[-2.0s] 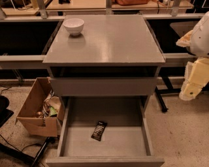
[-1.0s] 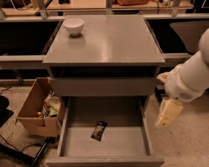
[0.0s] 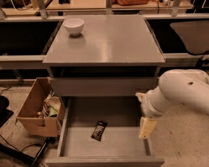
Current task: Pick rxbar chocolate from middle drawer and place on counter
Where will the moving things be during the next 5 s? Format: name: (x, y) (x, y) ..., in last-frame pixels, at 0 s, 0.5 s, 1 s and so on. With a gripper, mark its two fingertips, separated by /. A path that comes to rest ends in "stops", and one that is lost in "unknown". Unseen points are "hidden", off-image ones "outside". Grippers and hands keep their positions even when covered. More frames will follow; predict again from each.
robot gripper with yellow fingers: (136, 95)/(141, 138) (124, 100)/(135, 139) (112, 108)/(129, 137) (109, 110)/(126, 136) (104, 113)/(125, 136) (98, 117)/(121, 136) (93, 120)/(117, 136) (89, 124)/(113, 137) (84, 127)/(110, 138) stops

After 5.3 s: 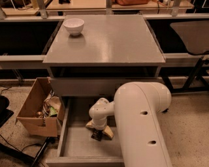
black rxbar chocolate bar: (99, 131) (99, 131) (99, 131) (97, 131) (96, 130) (96, 128) (100, 122) (105, 103) (105, 80) (108, 74) (118, 57)
robot gripper with yellow fingers: (86, 127)/(112, 138) (86, 127)/(112, 138) (88, 128)/(110, 138) (91, 129)/(104, 134) (91, 128)/(101, 131) (90, 126)/(102, 129) (94, 120)/(107, 123) (99, 100)/(113, 105) (100, 75)/(114, 82) (103, 69)/(117, 77) (112, 52)/(126, 59)

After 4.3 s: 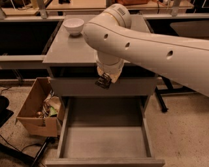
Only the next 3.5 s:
black rxbar chocolate bar: (105, 80) (114, 62) (114, 45) (105, 34) (87, 38) (86, 36) (88, 42) (90, 48)
robot gripper with yellow fingers: (100, 75)/(114, 82) (109, 57)/(123, 65) (109, 39)/(123, 47) (100, 29)/(113, 37) (81, 34)/(94, 41) (81, 32)/(93, 40) (80, 31)/(97, 42) (78, 27)/(104, 44)

